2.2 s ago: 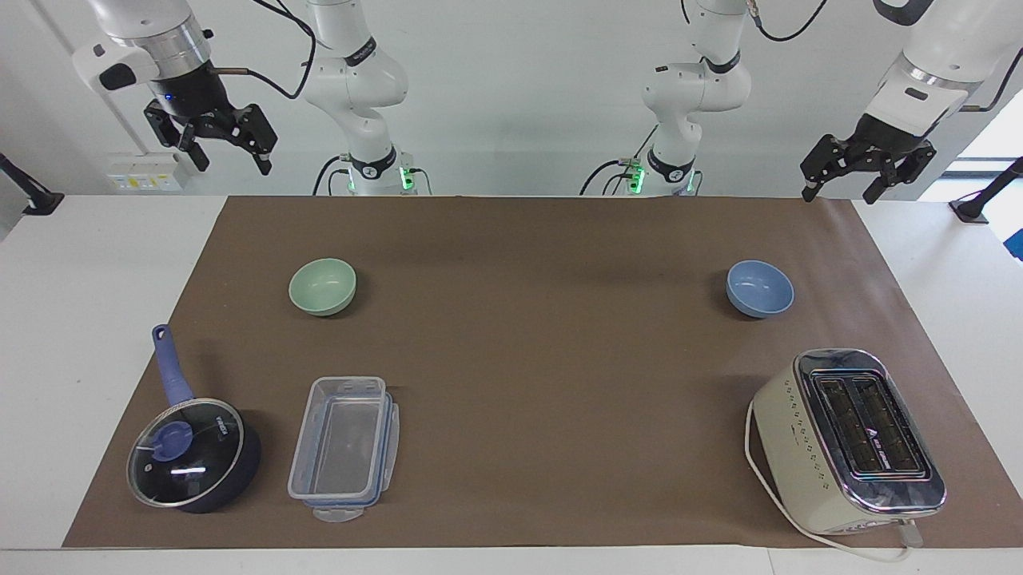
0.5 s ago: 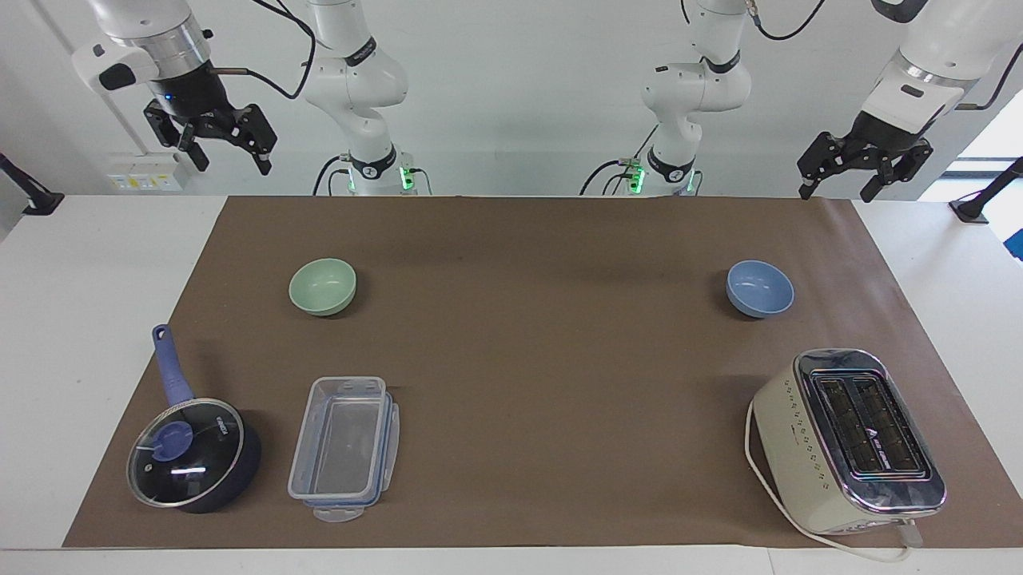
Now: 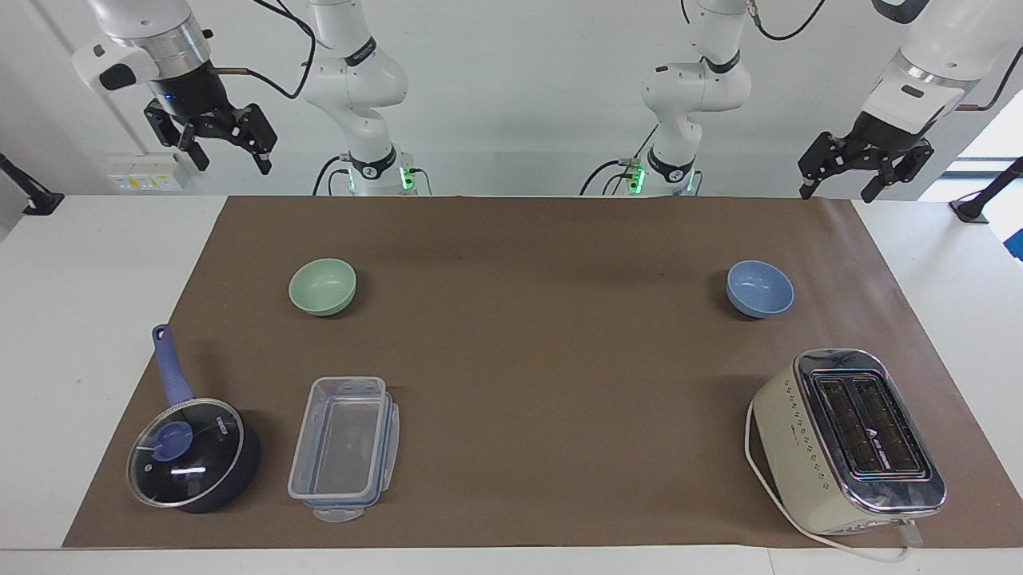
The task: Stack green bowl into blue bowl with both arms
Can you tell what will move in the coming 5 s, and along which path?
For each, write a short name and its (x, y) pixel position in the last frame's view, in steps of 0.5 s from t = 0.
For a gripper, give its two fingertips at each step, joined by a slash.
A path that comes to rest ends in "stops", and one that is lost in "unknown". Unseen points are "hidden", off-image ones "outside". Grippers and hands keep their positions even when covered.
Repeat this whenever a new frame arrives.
blue bowl: (759, 289) (759, 289) (759, 289) (759, 289) (759, 289) (759, 289) (759, 289) (759, 289) (755, 286) (724, 275) (633, 281)
robot's left gripper: (808, 195)/(866, 198) (809, 195)/(866, 197) (807, 198)/(863, 202) (808, 218)/(858, 226) (813, 250)/(856, 260) (800, 272)/(837, 284) (786, 285)/(822, 296) (776, 298)/(795, 303) (778, 299)/(779, 299) (746, 289)/(748, 290) (653, 293)/(655, 293)

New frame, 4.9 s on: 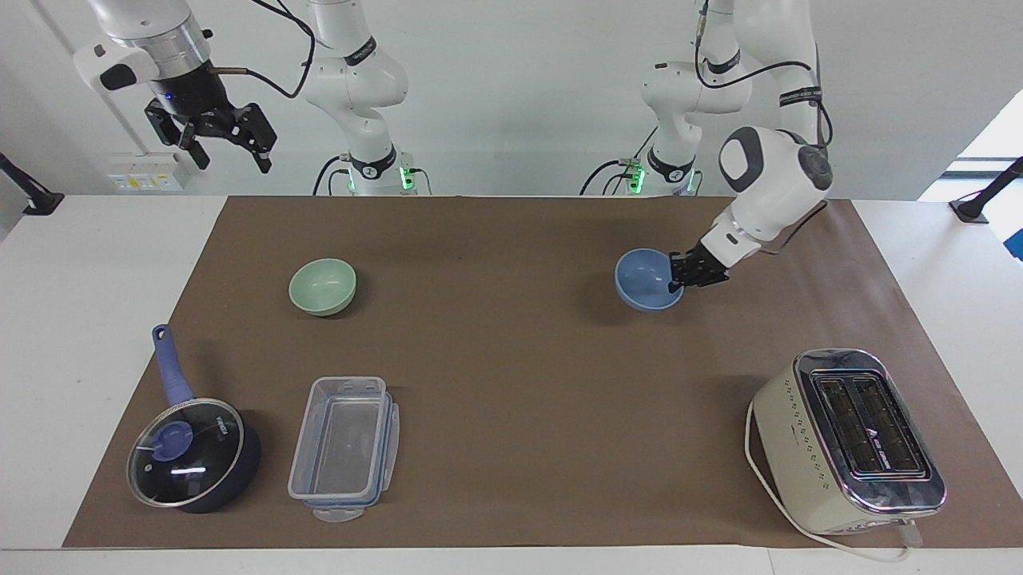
blue bowl: (647, 280) (566, 285) (526, 282) (521, 289) stops
robot's left gripper: (670, 292)/(672, 292) (585, 296)/(587, 296) (549, 291)/(551, 291) (543, 296)/(551, 297) (541, 295)/(571, 300) (602, 294)/(643, 299) (713, 254)/(761, 260) (806, 199)/(865, 202) (809, 194)/(869, 196) (805, 188)/(864, 192) (804, 188)/(863, 191)
robot's right gripper: (207, 165)/(264, 169) (207, 165)/(264, 169) (207, 165)/(265, 169) (207, 164)/(264, 168) (210, 169)/(266, 173) (227, 216)/(281, 216) (263, 269)/(310, 268) (274, 288)/(317, 284) (279, 294)/(321, 289) (294, 295)/(305, 294) (287, 293)/(289, 293)

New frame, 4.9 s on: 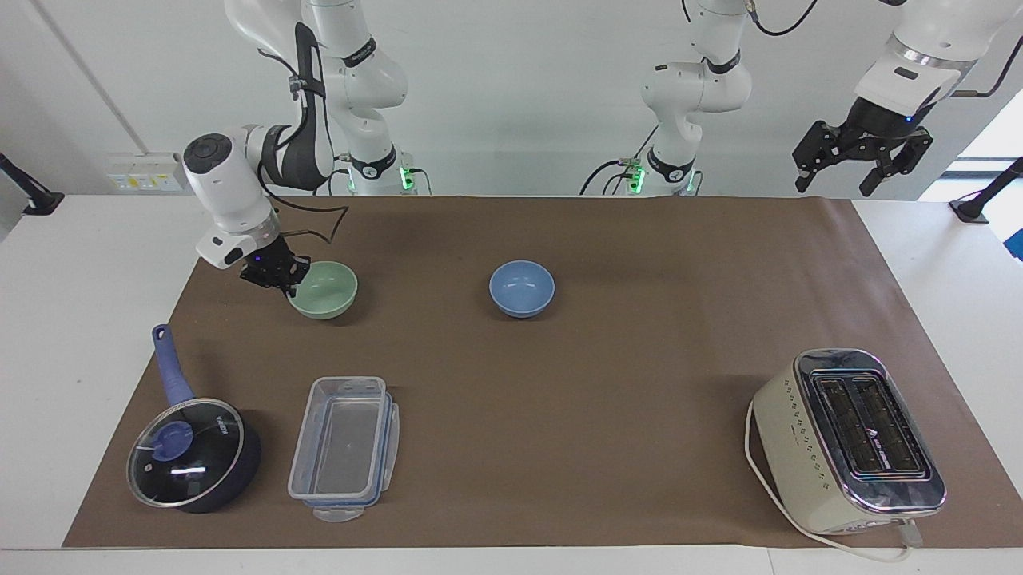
green bowl: (323, 289) (343, 269) (417, 263) (486, 260) (519, 267) (524, 272) (524, 275) (523, 279) stops
robot's right gripper: (289, 295)/(291, 295) (306, 275)/(308, 275) (379, 268)/(381, 268) (460, 265)/(462, 265) (489, 272)/(491, 272) (492, 276)/(494, 276) (493, 279)/(495, 278) (492, 285)/(494, 285) (491, 287)/(493, 287) (484, 288)/(500, 287) (458, 293)/(502, 290)

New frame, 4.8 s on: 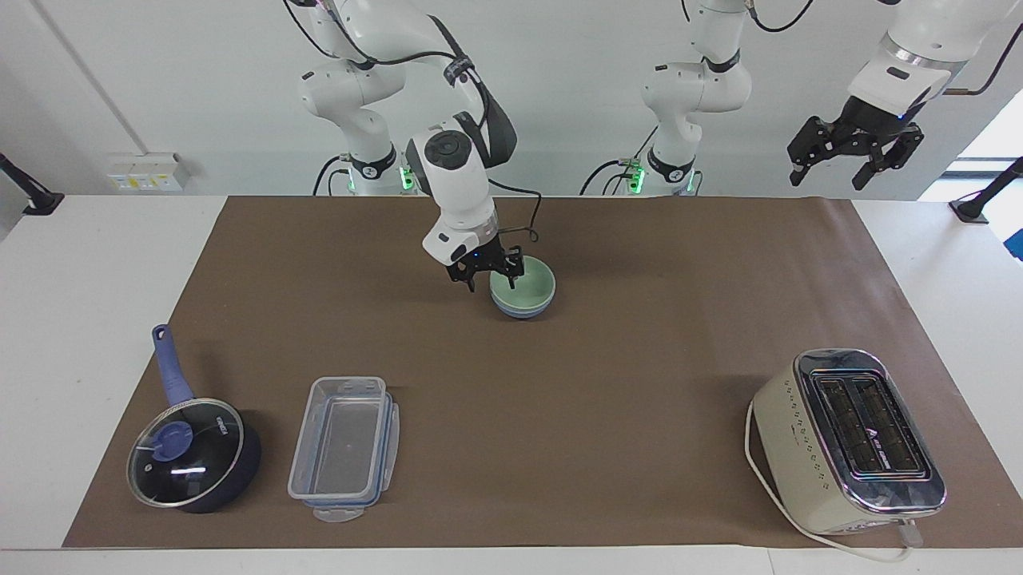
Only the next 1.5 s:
robot's right gripper: (474, 290)/(510, 287) (409, 293)/(457, 293) (320, 249)/(372, 254) (251, 219)/(305, 225)

